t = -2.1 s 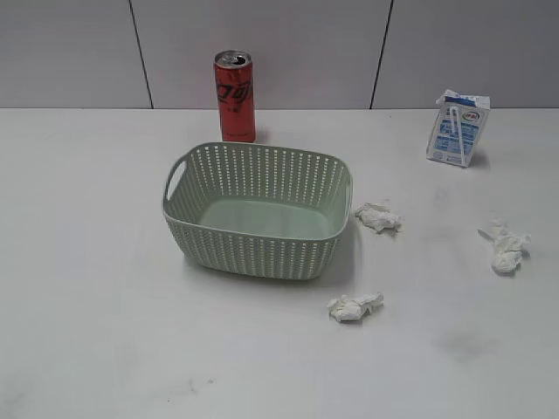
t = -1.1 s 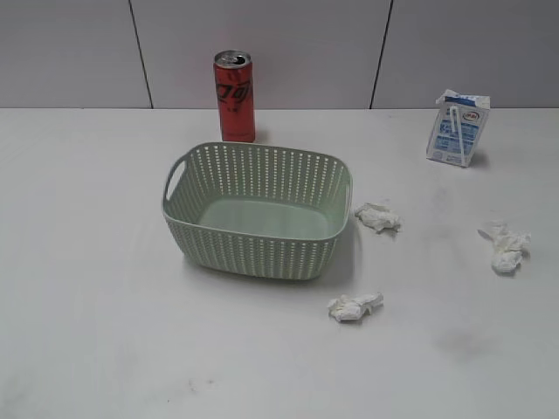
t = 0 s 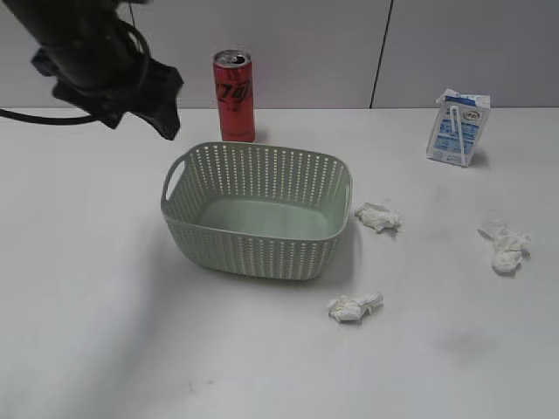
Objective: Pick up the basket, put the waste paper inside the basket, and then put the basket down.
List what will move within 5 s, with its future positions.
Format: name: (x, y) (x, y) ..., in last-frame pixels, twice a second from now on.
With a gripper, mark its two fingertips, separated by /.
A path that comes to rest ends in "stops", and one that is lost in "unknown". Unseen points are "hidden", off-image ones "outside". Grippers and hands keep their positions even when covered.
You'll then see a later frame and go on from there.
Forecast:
green plastic basket: (258, 210) (258, 210) (255, 212) (244, 215) (236, 180) (216, 192) (190, 225) (190, 229) (189, 230) stops
crumpled white paper: (506, 248) (506, 248) (506, 248) (506, 248) (506, 248) (506, 248) (506, 248) (508, 245) (478, 229) (305, 97) (246, 236)
robot's left gripper: (129, 127)/(177, 138) (159, 181)/(202, 191) (176, 196)/(198, 202) (179, 192)/(179, 192) (157, 170)/(157, 170) (135, 182)/(135, 182) (112, 218)/(112, 218) (114, 220)/(114, 220) (113, 222)/(113, 222) stops
robot's right gripper: outside outside outside outside outside outside (501, 257)/(555, 255) (475, 254)/(521, 253) (496, 246)/(499, 246) (297, 103)/(299, 102) (214, 149)/(259, 124)

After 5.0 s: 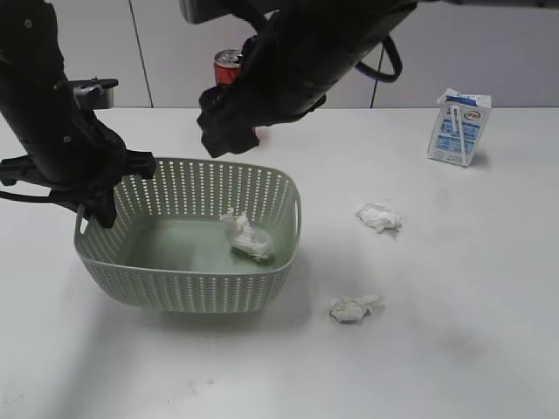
green plastic basket: (188, 235) (173, 239) (173, 239) (174, 239) (175, 238) (176, 237) (165, 238) (166, 238) (182, 230) (197, 221) (239, 204)
crumpled white paper: (246, 236) (231, 252) (231, 252) (234, 252) (239, 251) (243, 251) (231, 252) (231, 252) (247, 243) (264, 234) (295, 223)
crumpled white paper: (378, 217) (378, 217) (379, 216) (337, 219) (264, 224) (194, 229) (184, 230) (185, 229) (199, 219) (213, 210) (248, 194)
crumpled white paper: (355, 307) (355, 307) (355, 307) (355, 307) (355, 307) (354, 307) (351, 302) (362, 306) (295, 279) (229, 251) (239, 230)
robot's left gripper: (111, 225)/(111, 225) (96, 227)/(96, 227) (96, 227)/(96, 227) (97, 227)/(97, 227) (106, 227)/(106, 227) (100, 228)/(100, 228) (90, 226)/(90, 226) (90, 226)/(90, 226) (93, 226)/(93, 226) (109, 222)/(109, 222) (202, 187)/(202, 187)
robot's right gripper: (214, 149)/(259, 124) (360, 157)/(403, 148) (359, 231)/(397, 221) (357, 171)/(361, 170) (203, 152)/(237, 135) (333, 220)/(373, 199) (332, 305)/(370, 287) (354, 304)/(357, 302) (204, 109)/(214, 107) (259, 115)/(301, 97) (493, 102)/(544, 97)

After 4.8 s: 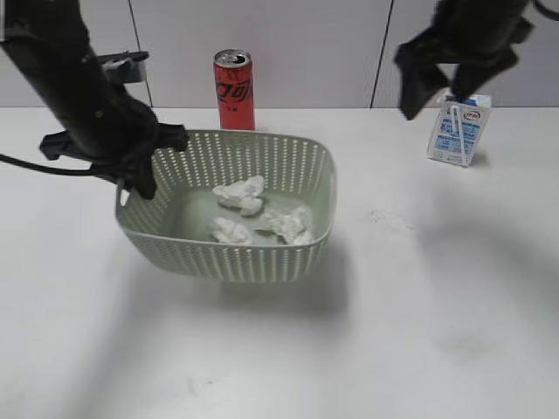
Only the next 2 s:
green plastic basket: (226, 205) (253, 203) (273, 202) stops
crumpled white paper: (286, 225) (305, 221) (321, 218) stops
crumpled white paper: (239, 195) (257, 194) (271, 194) stops
crumpled white paper: (231, 232) (248, 228) (262, 224) stops
robot's left gripper: (157, 195)/(157, 195) (199, 185)/(222, 182) (90, 130)/(145, 119) outside outside
robot's right gripper: (411, 116)/(456, 103) (544, 138)/outside outside outside outside

